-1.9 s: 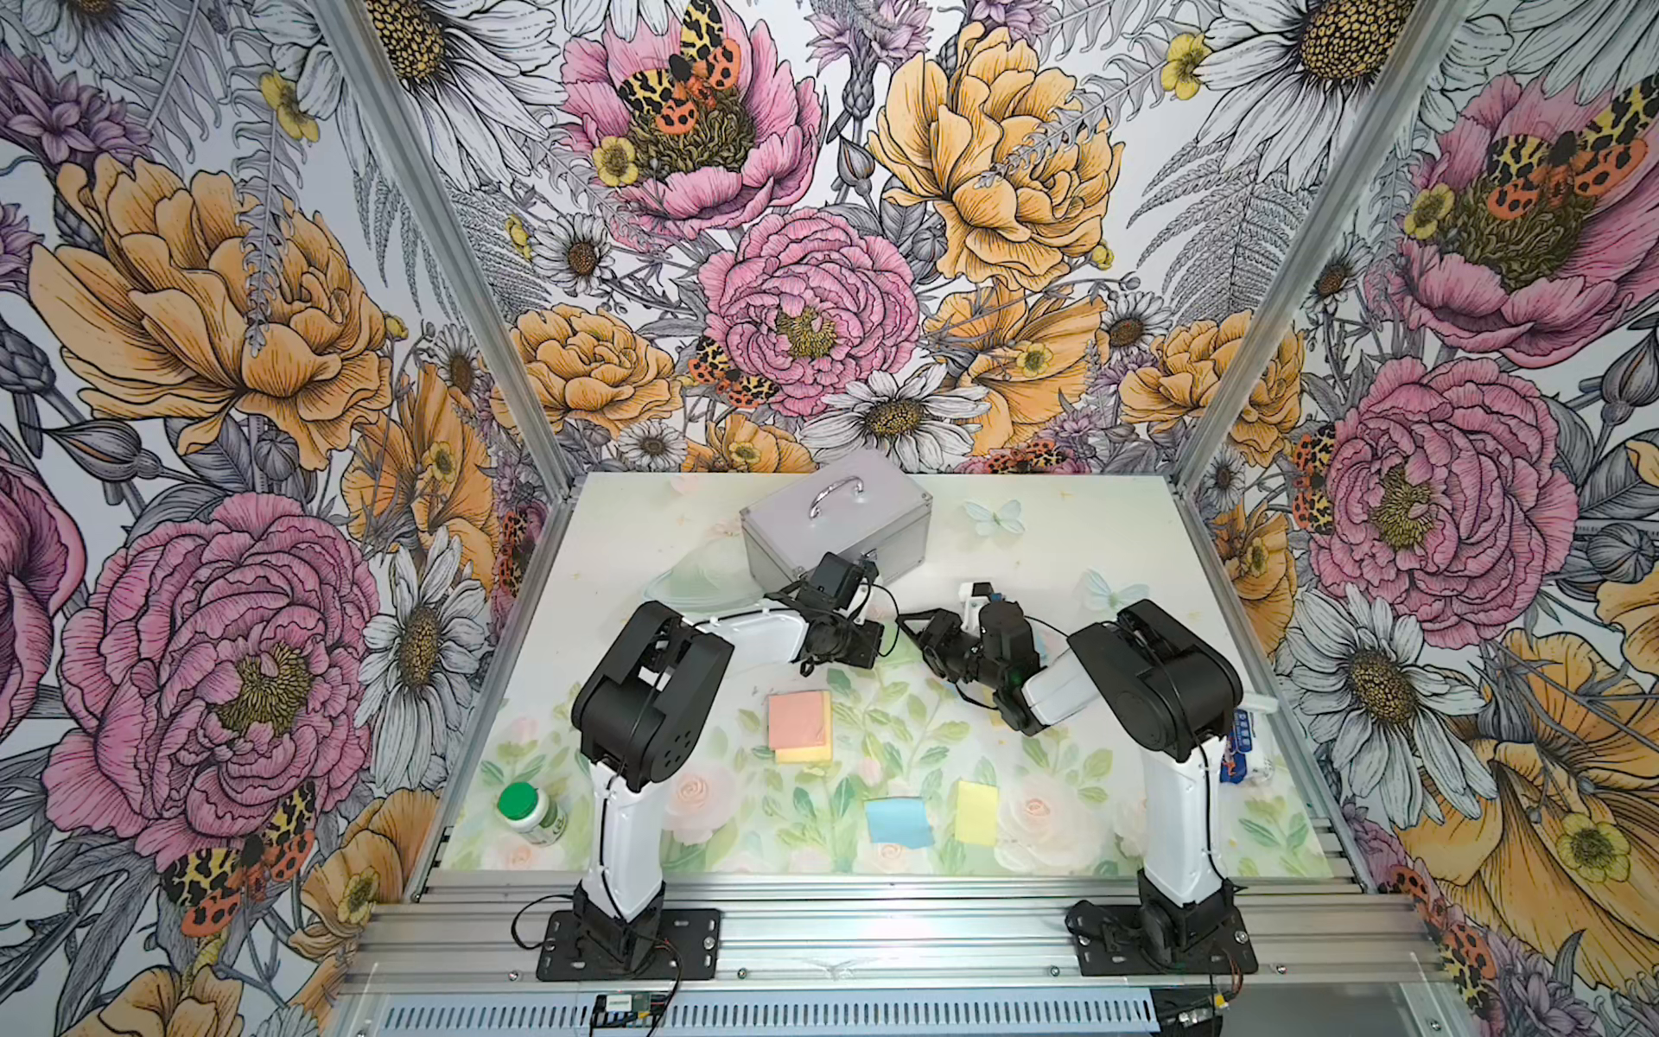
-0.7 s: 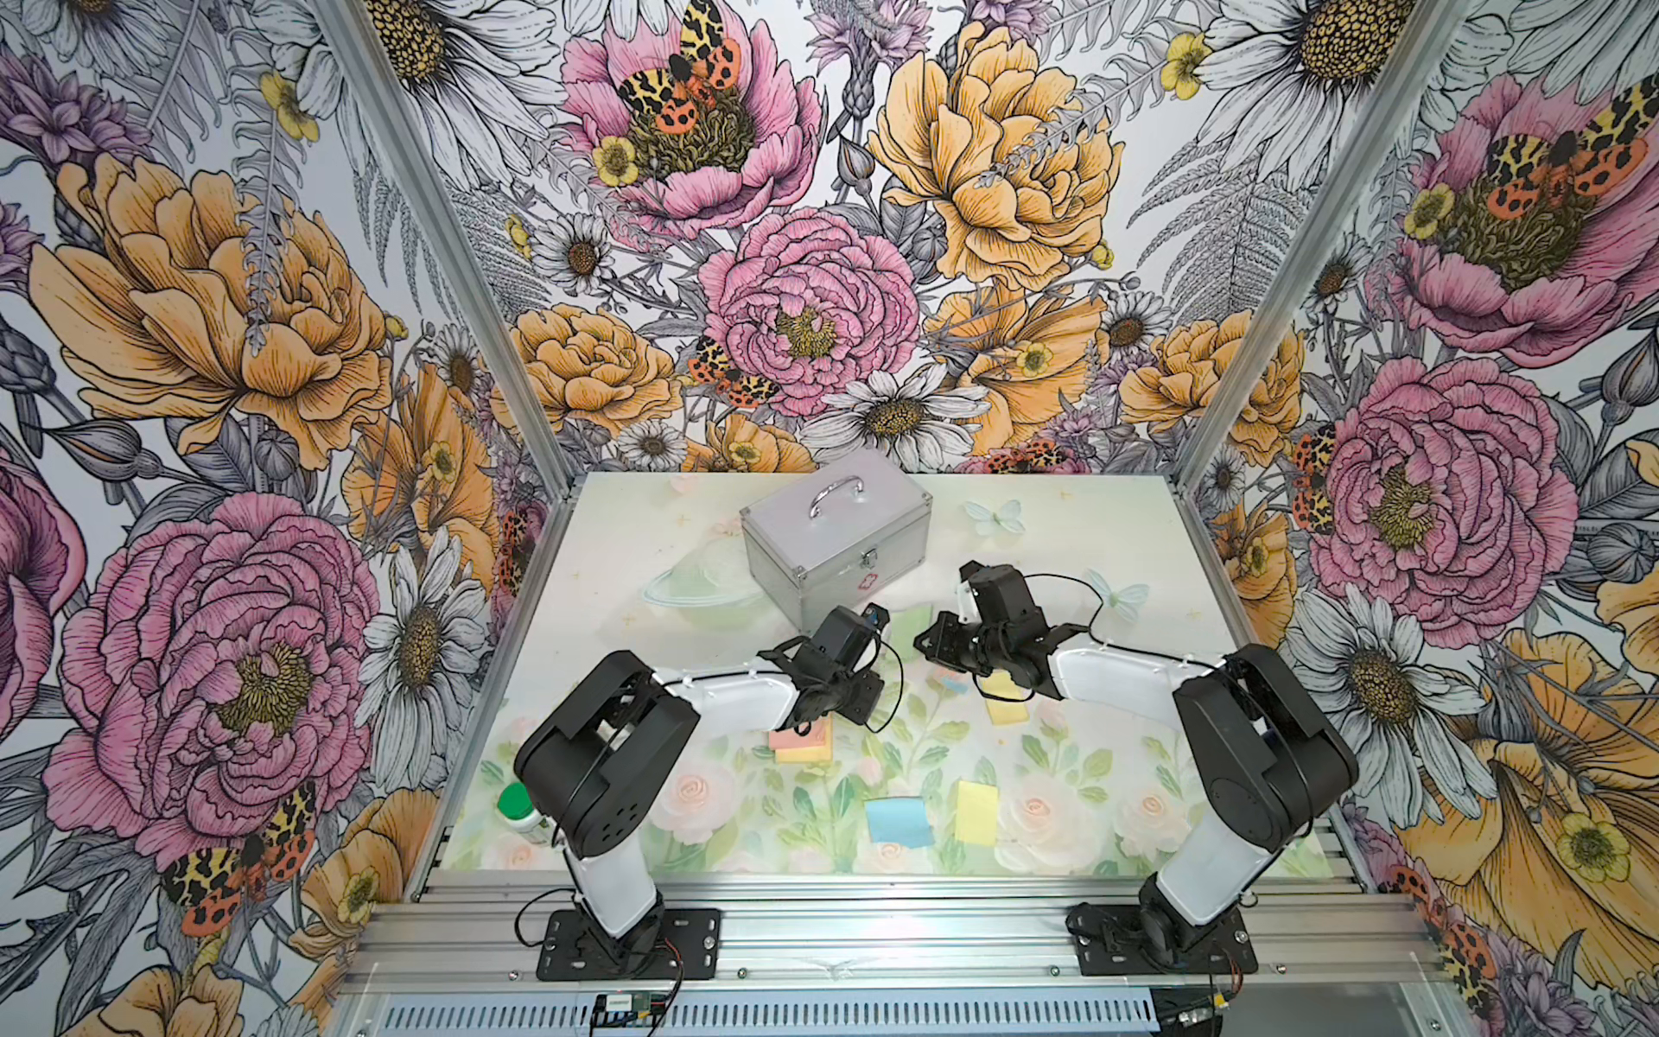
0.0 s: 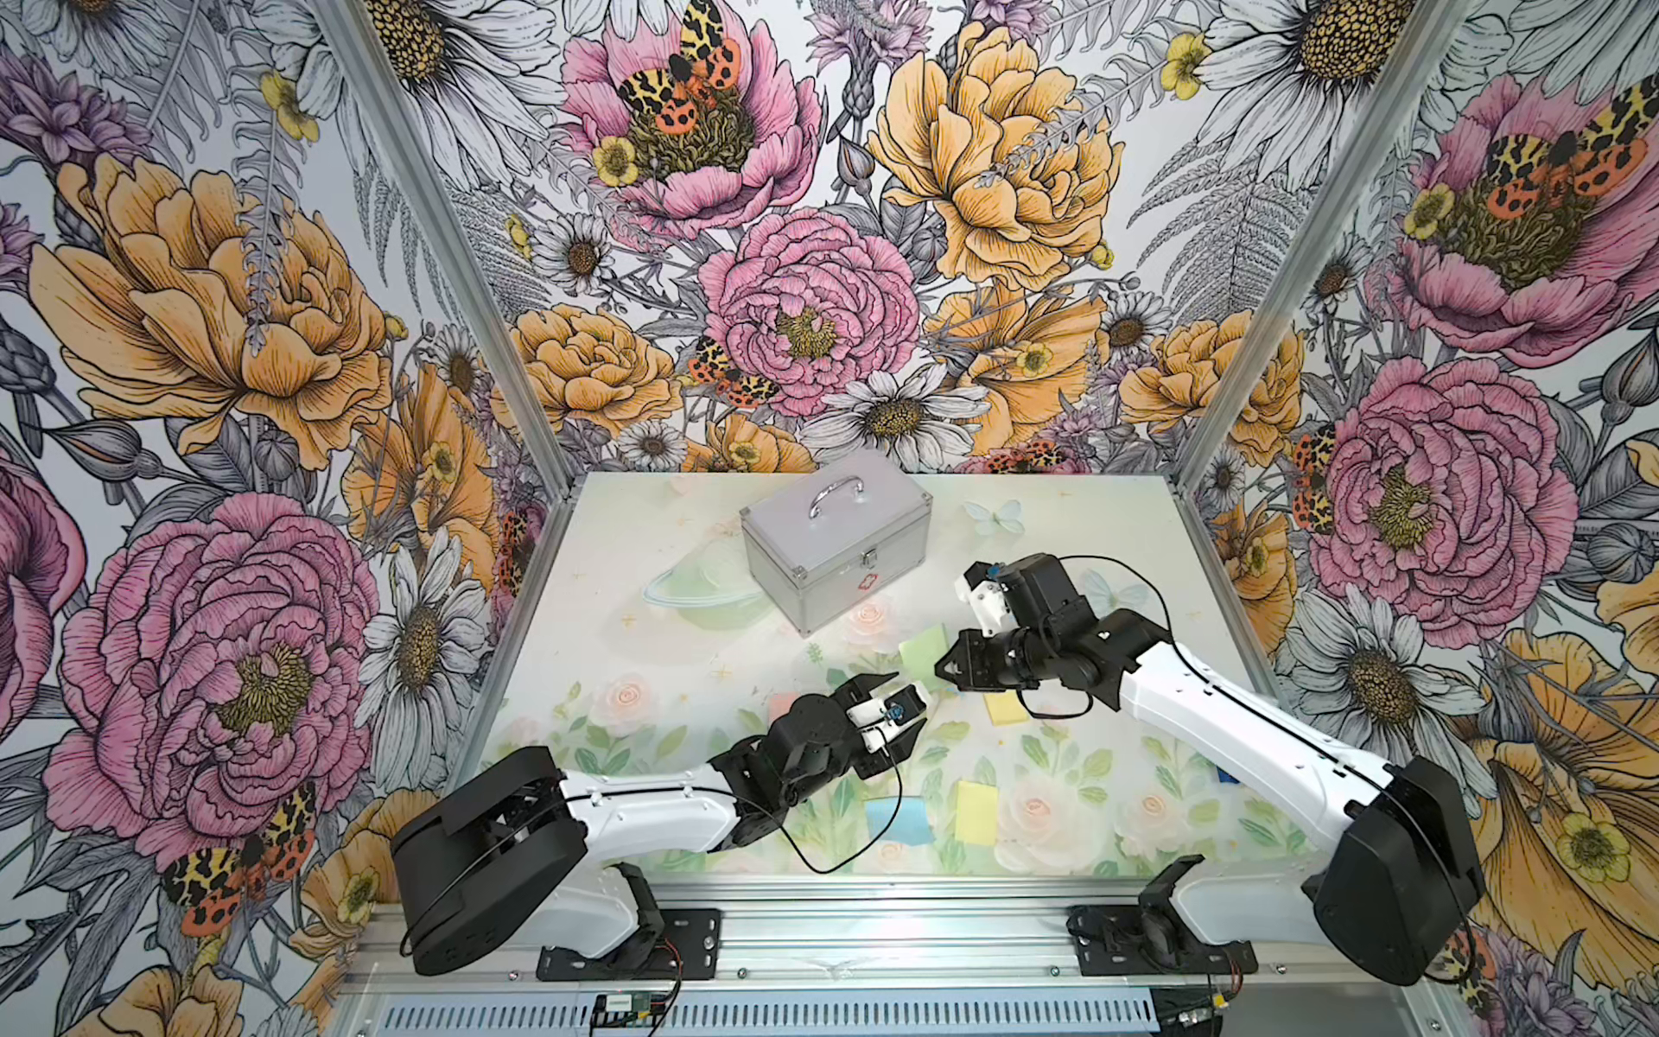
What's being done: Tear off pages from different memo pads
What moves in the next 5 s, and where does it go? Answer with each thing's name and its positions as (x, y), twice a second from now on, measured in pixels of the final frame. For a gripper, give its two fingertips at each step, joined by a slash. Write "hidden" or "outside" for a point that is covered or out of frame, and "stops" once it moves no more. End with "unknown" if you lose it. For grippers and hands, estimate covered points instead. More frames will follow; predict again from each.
green memo pad: (925, 653) (922, 666) (923, 678) (933, 688) (946, 693) (959, 694) stops
green memo page: (925, 653) (922, 666) (923, 678) (933, 688) (946, 693) (959, 694) stops
left gripper: (900, 677)/(920, 728) (903, 680)/(920, 734) (906, 685)/(920, 738) (904, 682)/(919, 733) (909, 682)/(925, 729) (921, 686)/(938, 731) (941, 683)/(962, 729) (956, 684)/(975, 731) stops
right gripper: (936, 664)/(941, 674) (936, 678)/(941, 689) (940, 692)/(946, 703) (947, 704)/(952, 714) (961, 703)/(965, 715) (981, 696)/(984, 709) stops

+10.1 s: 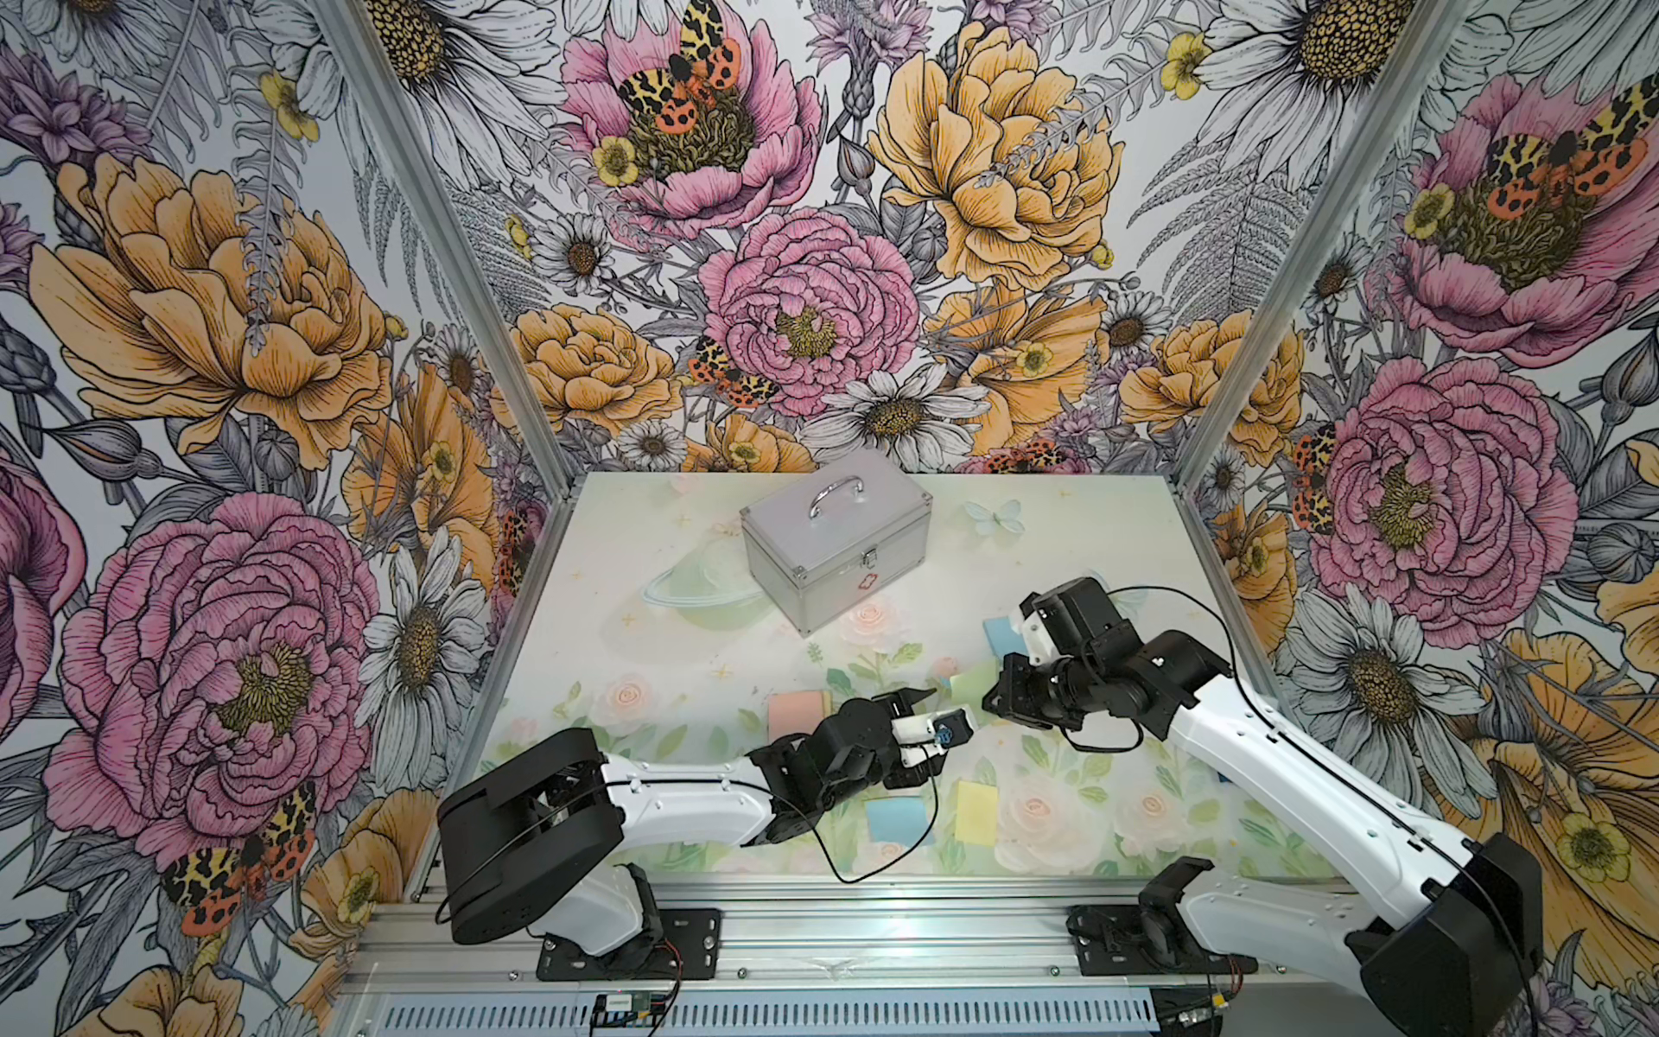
green memo pad: (970, 695) (970, 695) (970, 695) (968, 693) (964, 691) (959, 690) (953, 689) (930, 680) (892, 662) (881, 669) (883, 675)
green memo page: (970, 695) (970, 695) (970, 695) (968, 693) (964, 691) (959, 690) (949, 689) (918, 680) (887, 665) stops
left gripper: (936, 690)/(949, 744) (933, 690)/(949, 744) (931, 684)/(946, 744) (936, 681)/(950, 742) (945, 687)/(953, 740) (953, 703)/(953, 733) (941, 705)/(940, 723) (899, 667)/(894, 681) (893, 652)/(885, 672) stops
right gripper: (982, 697)/(988, 708) (980, 697)/(985, 708) (980, 697)/(985, 708) (978, 697)/(983, 708) (976, 696)/(981, 706) (972, 694)/(977, 704) (973, 683)/(978, 694) (950, 667)/(956, 677) (902, 646)/(910, 659) (889, 660)/(896, 672) (887, 675)/(894, 685)

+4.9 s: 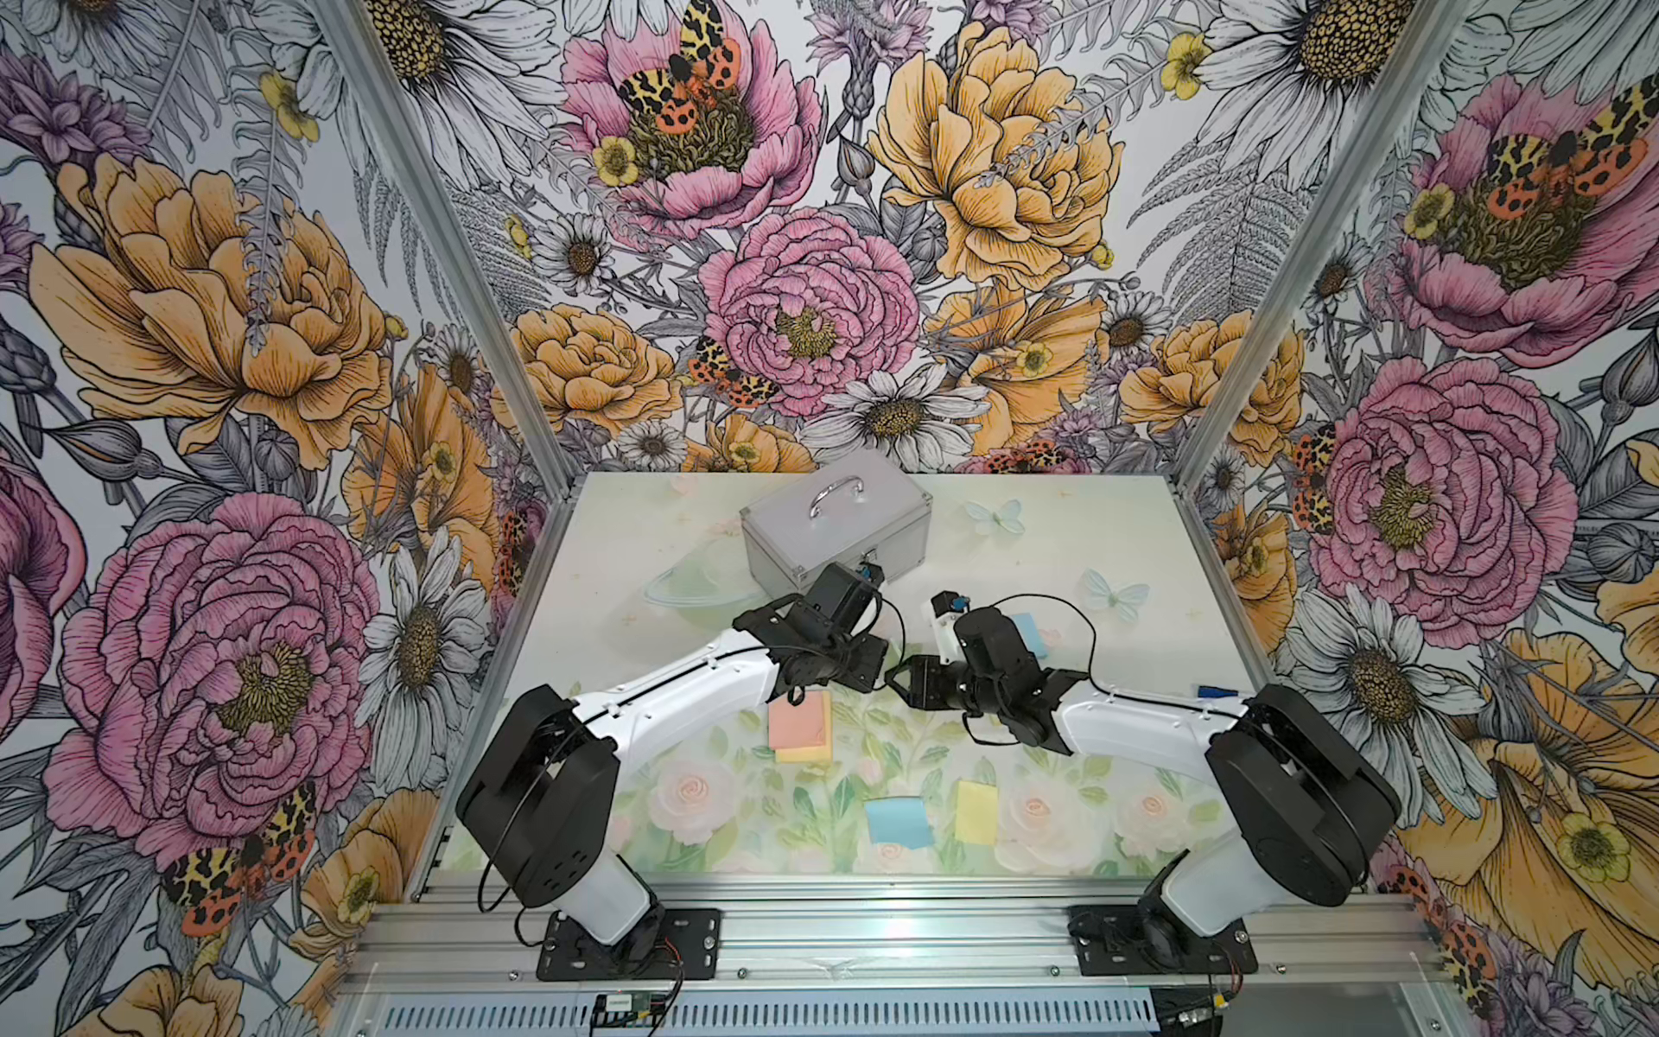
green memo pad: (881, 674) (888, 676) (920, 666) (967, 648) (972, 644) (977, 640) (980, 638) (981, 620) (985, 593) stops
green memo page: (879, 674) (879, 676) (858, 682) hidden hidden hidden hidden (804, 822) stops
left gripper: (884, 656)/(876, 677) (877, 656)/(869, 677) (855, 664)/(848, 684) (858, 804)/(848, 814) (858, 832)/(848, 837) (858, 860)/(848, 860) (846, 851)/(835, 847) (819, 768)/(809, 777) (803, 695)/(796, 734) (796, 682)/(790, 734) (788, 702)/(783, 748)
right gripper: (884, 674)/(892, 684) (898, 676)/(905, 687) (933, 679)/(938, 690) (970, 664)/(975, 674) (973, 660)/(979, 670) (977, 656)/(983, 666) (980, 654)/(985, 665) (969, 631)/(976, 641) (967, 583)/(971, 598) (1000, 557)/(996, 584) (1017, 561)/(1012, 598)

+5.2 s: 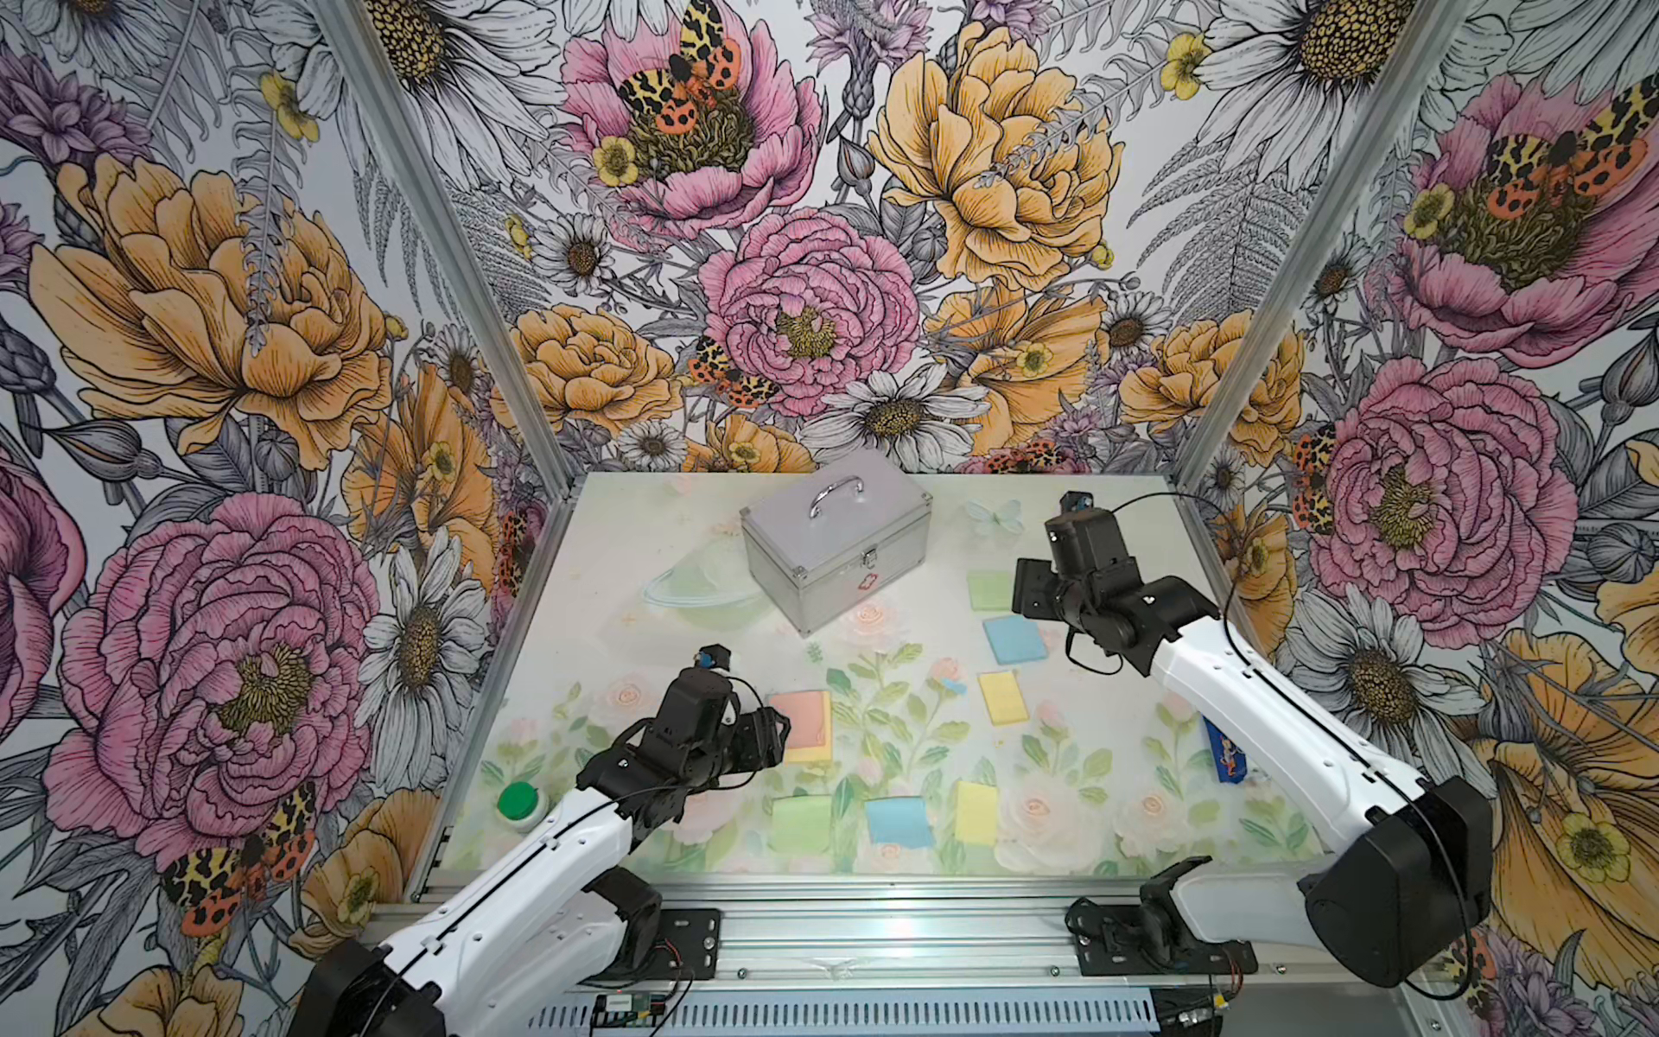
left gripper: (785, 718)/(780, 757) (801, 710)/(801, 754) (811, 703)/(809, 747) (796, 703)/(796, 744) (814, 705)/(809, 747) (866, 684)/(853, 728) (889, 705)/(858, 749) (747, 700)/(736, 739) stops
right gripper: (1019, 570)/(1016, 612) (970, 625)/(975, 669) (949, 640)/(957, 687) (949, 638)/(957, 684) (946, 630)/(954, 679) (925, 651)/(946, 697) (894, 684)/(928, 718) (835, 718)/(868, 757) (835, 701)/(848, 733) (831, 703)/(837, 731) (824, 716)/(832, 744)

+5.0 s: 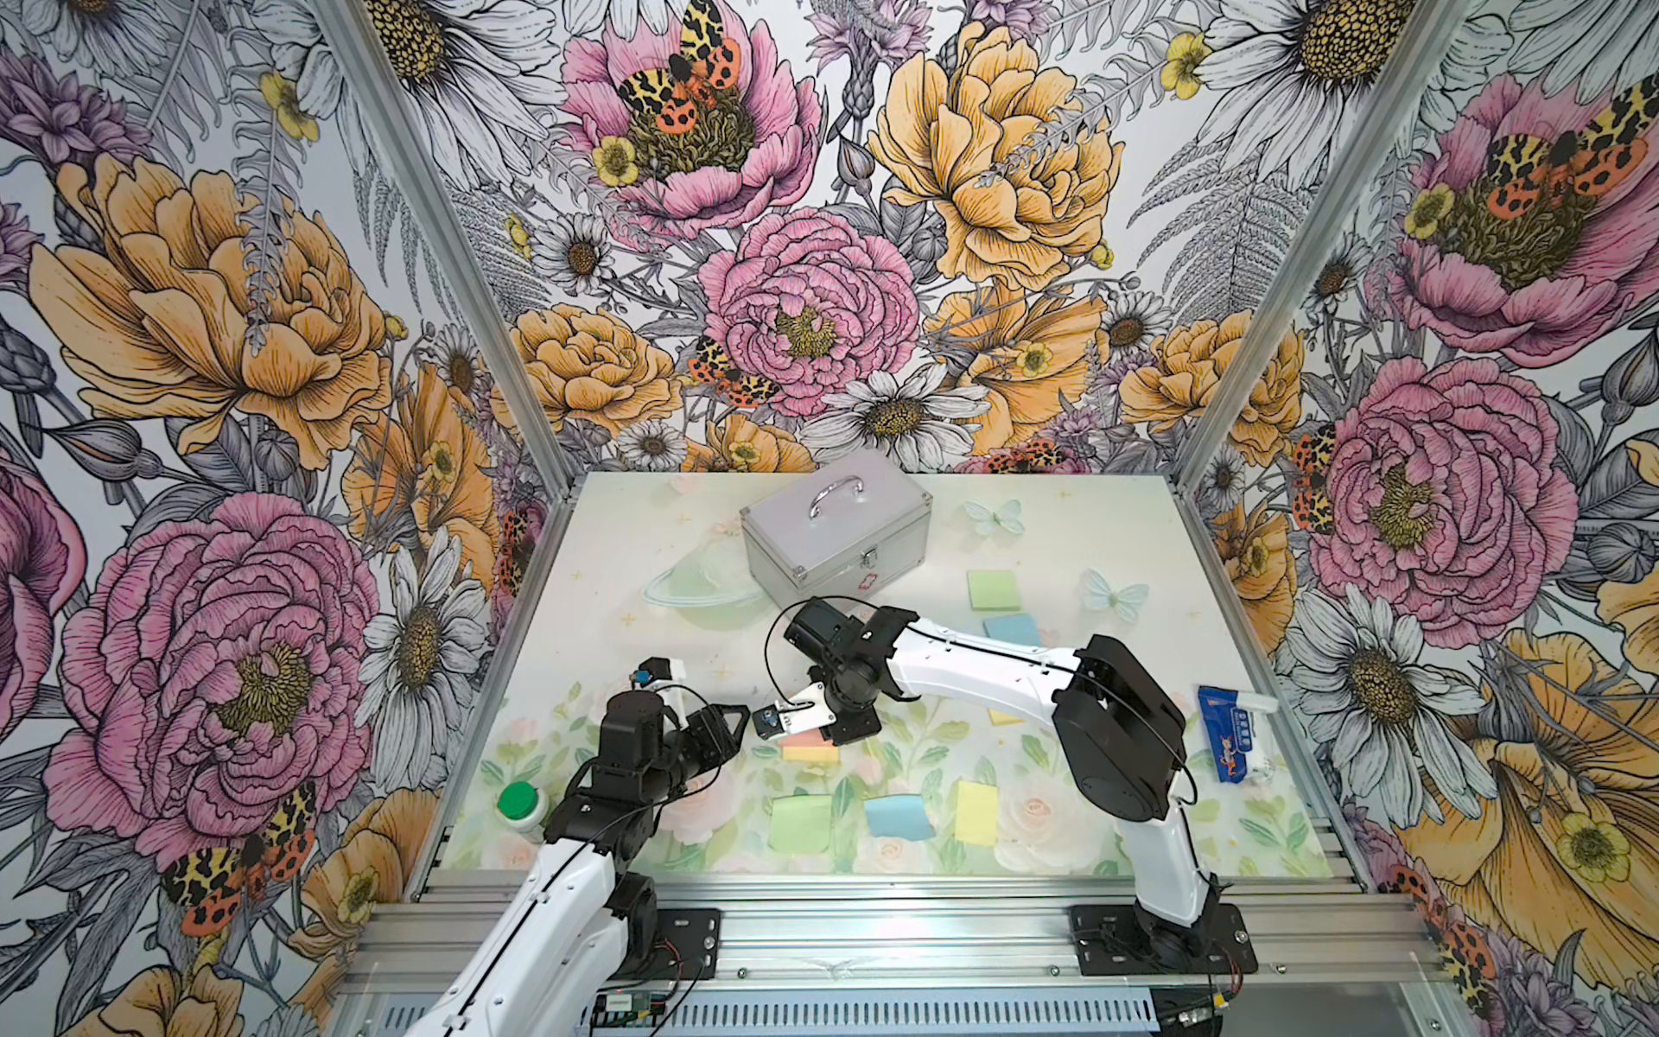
left gripper: (749, 710)/(736, 744) (766, 709)/(753, 739) (782, 709)/(769, 734) (798, 708)/(785, 728) (800, 694)/(788, 713) (801, 680)/(791, 698) stops
right gripper: (824, 716)/(832, 744) (833, 705)/(839, 734) (842, 695)/(846, 723) (850, 684)/(853, 713) (850, 687)/(855, 717) (850, 689)/(858, 720) (850, 703)/(866, 741) (844, 711)/(871, 766) stops

